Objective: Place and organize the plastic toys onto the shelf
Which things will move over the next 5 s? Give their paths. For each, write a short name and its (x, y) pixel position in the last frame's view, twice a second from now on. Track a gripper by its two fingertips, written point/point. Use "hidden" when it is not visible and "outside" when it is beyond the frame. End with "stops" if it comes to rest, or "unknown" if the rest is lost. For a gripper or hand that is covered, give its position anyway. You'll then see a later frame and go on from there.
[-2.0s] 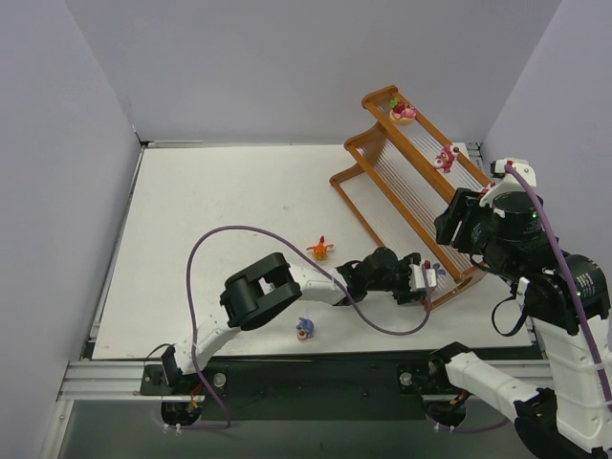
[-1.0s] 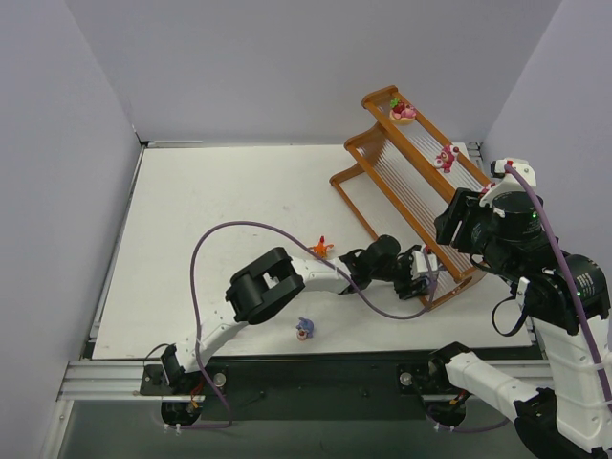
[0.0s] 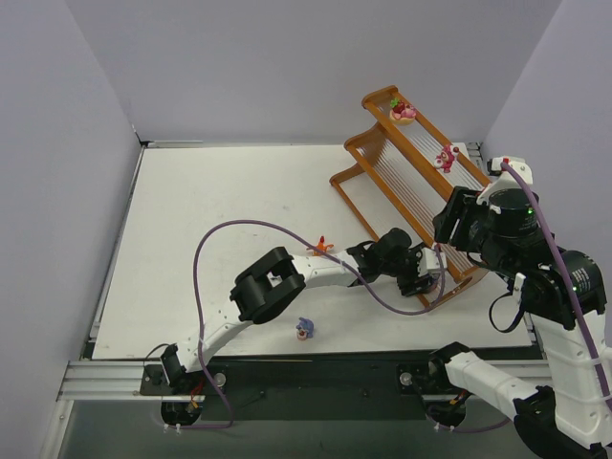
robot's left gripper: (428, 269)/(430, 291) (429, 269)/(431, 291) (429, 267)/(432, 293) (428, 264)/(431, 294) (417, 261)/(424, 290) (410, 244)/(422, 274) (350, 206)/(375, 226) (266, 205)/(296, 214) (225, 205)/(257, 206) (222, 207)/(254, 207) (220, 210)/(252, 210)
robot's right gripper: (435, 218)/(455, 221) (435, 217)/(456, 220) (436, 217)/(457, 220) (438, 218)/(458, 221) (438, 220)/(459, 223) (437, 224)/(458, 227) (424, 228)/(448, 230) (340, 290)/(356, 280) (305, 312)/(313, 302) (298, 320)/(302, 314) (301, 316)/(301, 316)

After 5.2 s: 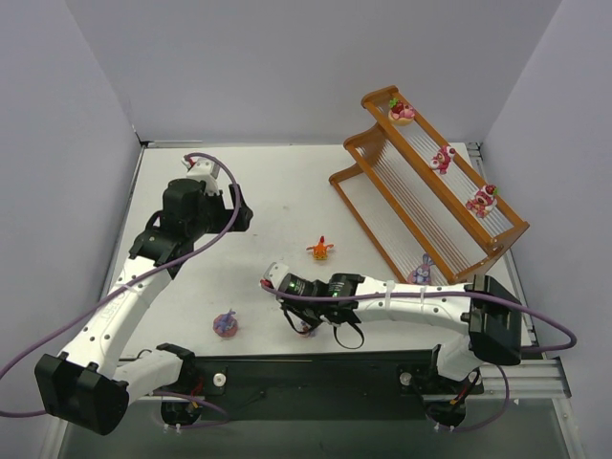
small blue-purple figurine: (307, 327) hidden hidden hidden hidden hidden hidden hidden hidden hidden (395, 242)
robot's left gripper: (220, 213)/(252, 212) (221, 213)/(252, 212) (223, 214)/(254, 214) (223, 216)/(254, 216) (222, 218)/(254, 217) (222, 218)/(253, 217) (221, 218)/(252, 217) (221, 218)/(252, 217) (221, 218)/(252, 217) (213, 220)/(244, 217) (192, 226)/(224, 216)
robot's right gripper: (308, 311)/(308, 311) (367, 245)/(368, 245) (397, 226)/(397, 226) (392, 225)/(392, 224) (390, 229)/(390, 228) (391, 229)/(391, 228) (391, 230)/(392, 230) (386, 233)/(394, 227) (383, 233)/(393, 224) (329, 240)/(339, 230) (249, 309)/(251, 291)

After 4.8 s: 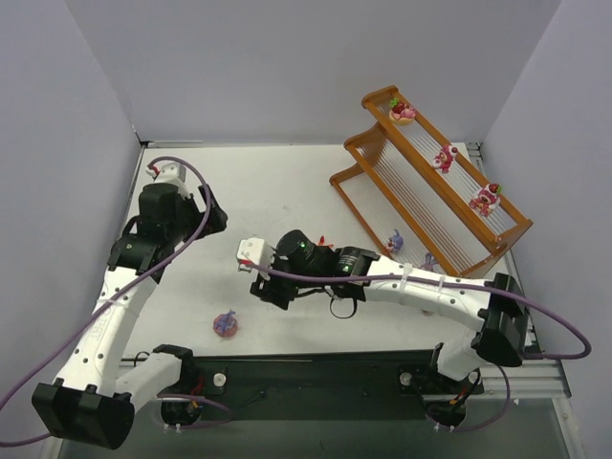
robot's left gripper: (194, 224)/(226, 215) (187, 229)/(217, 217) (187, 232)/(215, 218) (187, 235)/(215, 220) (189, 240)/(216, 224) (190, 241)/(216, 224) (189, 240)/(215, 224) (186, 240)/(212, 224) (186, 241)/(212, 226) (188, 247)/(214, 231) (188, 247)/(215, 232)
robot's right gripper: (261, 296)/(265, 279) (237, 317)/(236, 299) (224, 313)/(222, 296) (225, 315)/(223, 300) (229, 321)/(226, 307) (231, 322)/(230, 314) (228, 319)/(228, 314) (228, 305)/(228, 303) (260, 241)/(260, 240) (349, 192)/(350, 191) (362, 195)/(363, 195)

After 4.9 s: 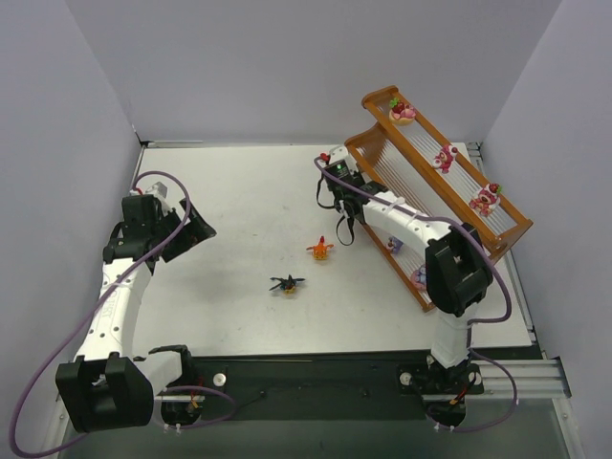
robot's left gripper: (189, 247)/(215, 232) (188, 247)/(215, 232) (190, 247)/(216, 232) (190, 247)/(216, 232) (190, 247)/(216, 232) (190, 247)/(216, 232) (192, 250)/(218, 234) (190, 249)/(216, 234) (172, 246)/(199, 228) (192, 253)/(216, 238) (195, 254)/(219, 240)
robot's right gripper: (361, 196)/(362, 195) (366, 189)/(367, 189) (368, 189)/(369, 188) (369, 195)/(371, 195) (369, 198)/(377, 195) (364, 199)/(374, 194) (352, 200)/(363, 195) (327, 223)/(355, 213) (332, 236)/(362, 227) (306, 276)/(327, 259) (284, 295)/(296, 269)

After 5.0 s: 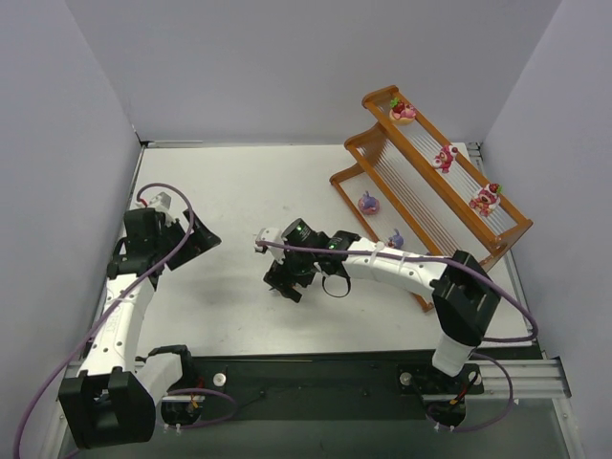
black winged dragon toy: (288, 285) (290, 283) (297, 275) hidden hidden hidden hidden hidden hidden hidden hidden
robot's left gripper: (194, 254)/(219, 239) (193, 252)/(219, 238) (192, 251)/(218, 238) (199, 252)/(224, 239) (236, 243)/(261, 239) (283, 235)/(305, 239) (306, 231)/(326, 238) (313, 230)/(333, 238) stops
robot's right gripper: (284, 295)/(295, 269) (280, 291)/(289, 271) (284, 285)/(289, 276) (320, 234)/(330, 230) (399, 230)/(410, 229) (421, 234)/(432, 233) (425, 228)/(436, 227) (425, 232)/(436, 231) (434, 238)/(445, 236) (437, 243)/(448, 241) (439, 243)/(450, 242)

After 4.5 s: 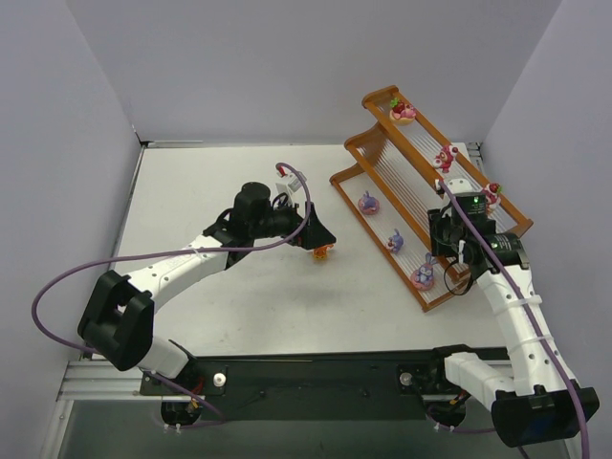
black winged dragon toy: hidden hidden hidden hidden hidden hidden hidden hidden (391, 235) (365, 224) (356, 221)
robot's left gripper: (317, 231)/(336, 239) (317, 231)/(336, 239) (317, 231)/(336, 239) (318, 232)/(336, 239) (319, 231)/(338, 238) (321, 230)/(339, 237) (321, 230)/(339, 237) (321, 229)/(340, 236) (337, 225)/(353, 245) (346, 222)/(359, 252) (347, 220)/(362, 249)
robot's right gripper: (437, 243)/(448, 241) (439, 243)/(450, 242) (438, 243)/(456, 241) (442, 242)/(456, 241) (434, 243)/(448, 242) (441, 253)/(450, 252) (447, 254)/(447, 254) (441, 240)/(442, 240) (395, 231)/(395, 231) (371, 220)/(371, 220) (364, 217)/(364, 217)

